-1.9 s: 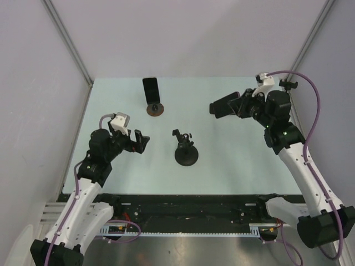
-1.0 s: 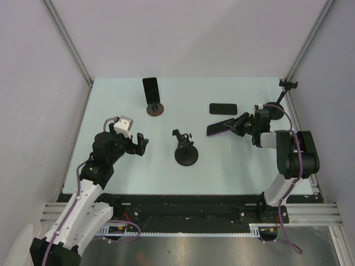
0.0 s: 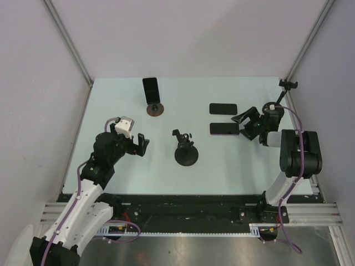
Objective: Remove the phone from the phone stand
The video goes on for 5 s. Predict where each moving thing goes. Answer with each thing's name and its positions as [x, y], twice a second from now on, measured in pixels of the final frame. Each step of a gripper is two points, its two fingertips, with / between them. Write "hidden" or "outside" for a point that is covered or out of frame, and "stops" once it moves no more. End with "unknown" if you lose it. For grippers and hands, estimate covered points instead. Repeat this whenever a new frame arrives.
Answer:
black phone with pink edge: [224, 129] [224, 129] [224, 127] [223, 124] [223, 122] stops
robot's right gripper: [233, 118]/[240, 130] [229, 130]/[238, 141] [218, 127]/[225, 137] [219, 119]/[224, 129] [215, 119]/[220, 129] [208, 119]/[214, 129] [208, 116]/[214, 126] [224, 119]/[231, 130] [225, 115]/[231, 126] [222, 116]/[231, 125] [200, 117]/[214, 116]

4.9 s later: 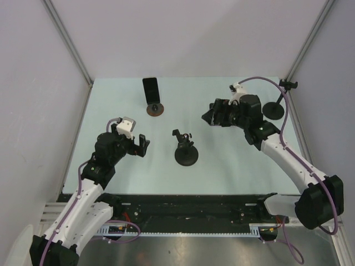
black clamp phone stand: [185, 149] [185, 149] [185, 149] [190, 148] [235, 136] [276, 124] [280, 124] stops
robot's left gripper: [131, 134]/[149, 141] [133, 134]/[150, 141] [133, 134]/[150, 141] [133, 134]/[151, 141] [134, 134]/[151, 142] [139, 135]/[156, 145] [138, 135]/[155, 145] [139, 136]/[156, 146] [140, 128]/[158, 134] [142, 95]/[160, 95] [143, 90]/[160, 89]
robot's right gripper: [203, 116]/[217, 116] [176, 130]/[189, 124] [174, 139]/[182, 134] [177, 140]/[181, 137] [236, 115]/[241, 113] [277, 111]/[282, 110] [278, 108]/[283, 108] [277, 99]/[295, 99] [267, 90]/[290, 93] [235, 112]/[255, 109] [224, 121]/[243, 113]

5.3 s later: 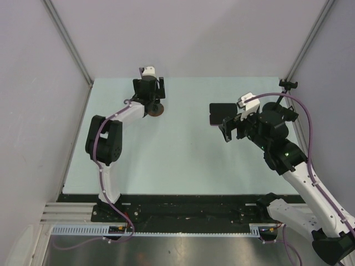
black phone with silver edge: [151, 91] [151, 91] [150, 91] [153, 95] [173, 117] [186, 132] [188, 132] [193, 130] [211, 131] [227, 134] [225, 134]
robot's left gripper: [143, 91]/[160, 90] [146, 93]/[159, 92] [145, 94]/[159, 94] [144, 92]/[159, 94] [174, 119]/[185, 127] [185, 131]/[195, 140] [184, 132]/[195, 140] [180, 132]/[192, 141] [139, 121]/[158, 127] [124, 124]/[145, 128] [123, 122]/[144, 127]
robot's right gripper: [220, 125]/[239, 114] [219, 127]/[238, 116] [220, 126]/[239, 116] [212, 127]/[230, 118] [198, 125]/[211, 119] [188, 125]/[199, 120] [185, 128]/[192, 125] [188, 129]/[189, 128] [223, 131]/[224, 132] [233, 133]/[234, 134] [231, 134]/[231, 135]

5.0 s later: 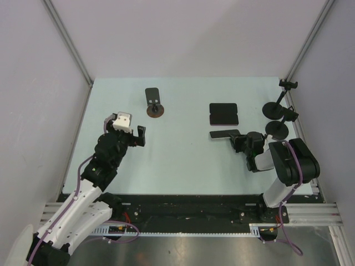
robot's right gripper: [230, 134]/[230, 135] [232, 132]/[231, 134] [232, 128]/[231, 134] [232, 129]/[232, 143] [228, 131]/[230, 145] [224, 125]/[225, 139] [224, 124]/[225, 138] [225, 124]/[226, 137] [223, 125]/[228, 140] [201, 110]/[216, 116] [188, 127]/[204, 128]

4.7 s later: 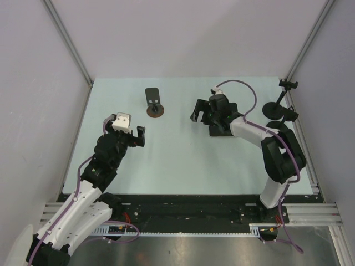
phone stand with round wooden base: [155, 103] [155, 103] [155, 103] [155, 103] [155, 103] [155, 103] [155, 103] [158, 107] [163, 114] [168, 121] [179, 128]
robot's left gripper: [123, 123]/[144, 127] [123, 123]/[144, 127] [123, 123]/[144, 127] [123, 123]/[144, 127] [132, 119]/[151, 121] [141, 116]/[151, 106] [150, 108]/[152, 104] [150, 106]/[150, 103] [151, 105]/[151, 105] [160, 117]/[160, 117] [169, 126]/[169, 126]
robot's right gripper: [192, 117]/[207, 120] [189, 129]/[206, 130] [192, 131]/[209, 131] [191, 131]/[207, 130] [194, 106]/[211, 101] [212, 113]/[230, 108] [213, 116]/[230, 111] [212, 117]/[229, 112] [210, 119]/[227, 113] [192, 129]/[207, 119] [177, 140]/[190, 127]

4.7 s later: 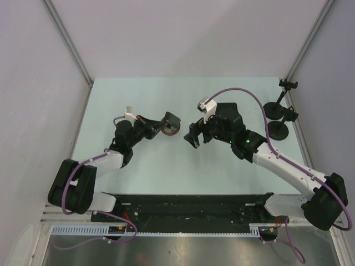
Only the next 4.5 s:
phone stand with round wooden base: [171, 124] [187, 131] [204, 138] [232, 142] [261, 145] [288, 147] stops
robot's left gripper: [166, 122]/[166, 122] [172, 130]/[172, 130] [170, 133]/[173, 129] [146, 119]/[160, 120] [115, 118]/[136, 119] [110, 122]/[131, 121] [109, 122]/[131, 121] [79, 120]/[103, 116] [40, 121]/[69, 114] [39, 120]/[69, 114]
robot's right gripper: [185, 136]/[198, 124] [176, 138]/[185, 128] [190, 138]/[190, 138] [247, 139]/[247, 139] [283, 149]/[283, 149] [296, 143]/[296, 143] [293, 137]/[301, 150] [309, 117]/[326, 136] [332, 111]/outside [329, 110]/[354, 130]

